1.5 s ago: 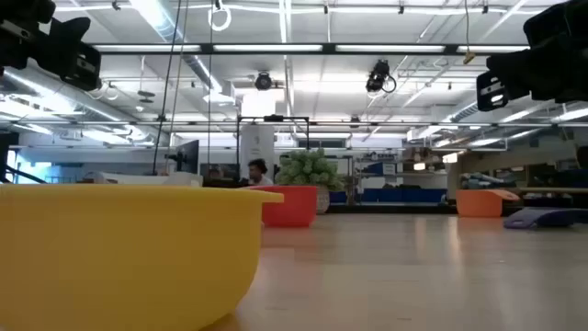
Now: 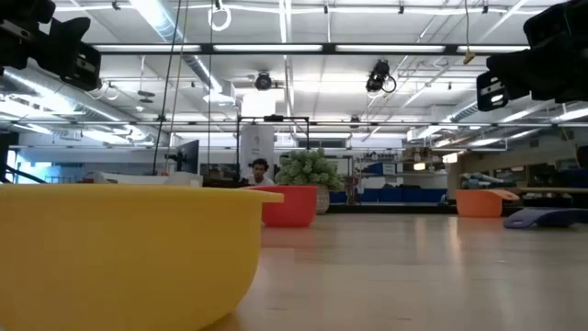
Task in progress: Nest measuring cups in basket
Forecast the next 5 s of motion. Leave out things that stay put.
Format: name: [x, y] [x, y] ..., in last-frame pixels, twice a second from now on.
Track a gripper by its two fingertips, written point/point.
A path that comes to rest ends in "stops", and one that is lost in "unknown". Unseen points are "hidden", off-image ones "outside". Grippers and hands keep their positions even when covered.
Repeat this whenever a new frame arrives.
robot's left gripper: [87, 27]/outside [110, 48]/[74, 22] [123, 76]/[101, 59] [141, 34]/[128, 13] [149, 44]/[142, 21] [150, 46]/[143, 23] stops
robot's right gripper: [488, 62]/[486, 64] [488, 62]/[486, 64] [478, 67]/[477, 68] [472, 65]/[471, 65] [475, 40]/[473, 41] [464, 67]/[463, 68] [461, 72]/[461, 72] [455, 99]/[456, 101] [454, 141]/[465, 141] [463, 171]/[475, 168] [461, 195]/[473, 192]

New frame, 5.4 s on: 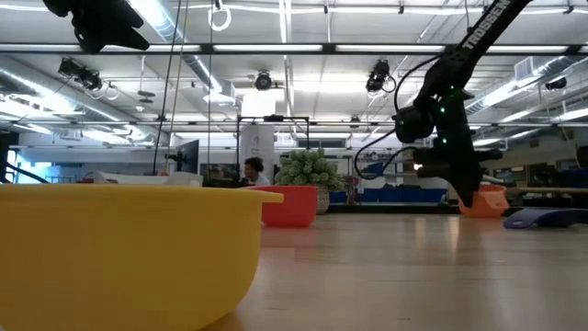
orange measuring cup: [483, 201] [431, 173] [427, 192] [418, 201] [411, 202] stops
robot's left gripper: [150, 48]/[144, 26] [149, 48]/[144, 26] [149, 47]/[145, 25] [149, 47]/[145, 24] [151, 43]/[147, 19] [150, 44]/[146, 19] [74, 61]/[54, 22] outside outside outside outside
robot's right gripper: [467, 204]/[469, 204] [418, 173]/[418, 173] [418, 189]/[418, 189] [420, 207]/[420, 207] [400, 183]/[398, 185] [360, 99]/[358, 108] outside/[313, 10] outside outside outside outside

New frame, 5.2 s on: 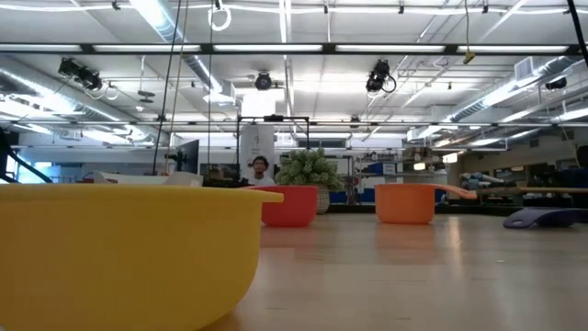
blue measuring cup: hidden hidden hidden hidden hidden [107, 72] [198, 91] [290, 111] [370, 124] [405, 144] [400, 173]
robot's left gripper: outside outside outside outside outside [169, 74]/[168, 73] [266, 94]/[265, 93] [337, 102]/[336, 102] [379, 132]/[378, 132] [412, 136]/[412, 136] [396, 174]/[396, 174]
robot's right gripper: outside outside outside outside outside outside outside/[428, 6] [443, 12]/[453, 24] [477, 34]/[487, 45] [483, 48]/[493, 59] [486, 42]/[495, 55]

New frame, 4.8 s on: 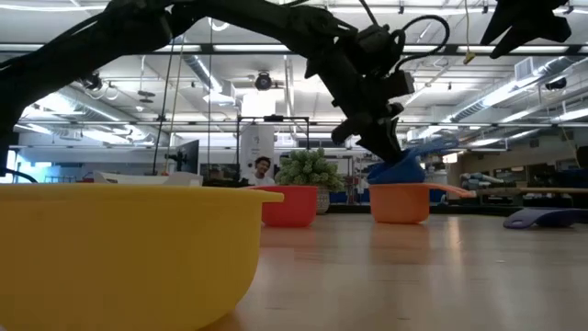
orange measuring cup: [405, 202] [401, 202] [396, 202] stops
blue measuring cup: [401, 169] [399, 179] [396, 190] [393, 198] stops
red measuring cup: [286, 205] [286, 205] [286, 205] [286, 205] [286, 205] [286, 205] [288, 199] [299, 170] [321, 137] [374, 107] [394, 115]
robot's left gripper: [404, 167]/[404, 167] [398, 172]/[395, 174] [378, 144]/[377, 147] [290, 129]/[289, 127] [291, 131]/[294, 128] [281, 177]/[284, 175] [275, 207]/[277, 206] [264, 204]/[265, 203] [311, 140]/[312, 139] [369, 120]/[370, 119] [369, 122]/[370, 122]
robot's right gripper: [484, 44]/[493, 56] [488, 40]/[496, 53] [489, 38]/[497, 52] [475, 18]/[479, 35] [470, 8]/[472, 26] [472, 1]/[473, 21] outside/[469, 16] outside/[469, 16] [495, 12]/[486, 30] [515, 40]/[498, 52] [511, 52]/[490, 59]

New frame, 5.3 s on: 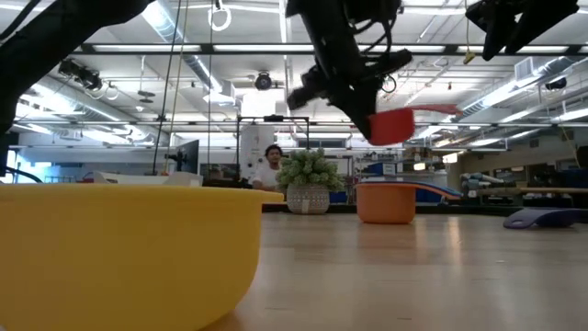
red measuring cup: [396, 124] [395, 145] [394, 166] [393, 191] stops
robot's left gripper: [374, 139]/[375, 138] [374, 163]/[381, 160] [371, 164]/[382, 160] [377, 155]/[385, 151] [307, 85]/[317, 82] [243, 56]/[255, 53] outside [127, 34]/[132, 33] [17, 85]/[24, 87] [13, 105]/[18, 107] [32, 111]/[37, 113]
robot's right gripper: [507, 54]/[486, 59] [510, 55]/[488, 60] [510, 55]/[488, 60] [510, 55]/[488, 60] [505, 51]/[485, 57] [481, 69]/[462, 76] [447, 49]/[436, 58] [438, 21]/[427, 31] [427, 24]/[421, 34] [439, 16]/[427, 30] [430, 40]/[416, 51]

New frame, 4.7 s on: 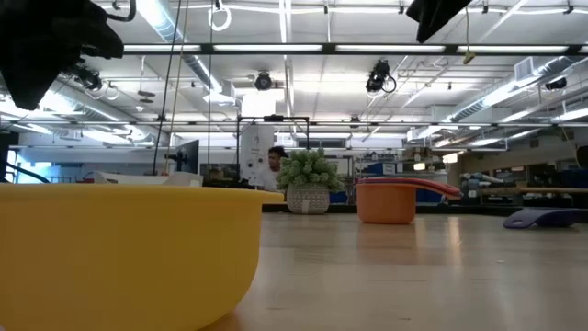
teal measuring cup: hidden hidden hidden hidden hidden hidden [120, 149] [243, 114] [353, 114] [366, 140] [378, 166]
robot's left gripper: [22, 108]/[27, 110] [38, 115]/[40, 115] [41, 115]/[53, 118] [20, 178]/[41, 182] [25, 203]/[46, 206] [54, 215]/[56, 215] [159, 141]/[161, 141] [278, 119]/[279, 118] [389, 113]/[390, 113] [394, 152]/[395, 152] [395, 156]/[400, 153]
robot's right gripper: [434, 29]/[421, 41] [430, 40]/[416, 51] [430, 40]/[416, 51] [430, 40]/[416, 51] [428, 43]/[415, 52] [432, 43]/[419, 53] [459, 7]/[440, 20] outside outside/[518, 1] outside outside

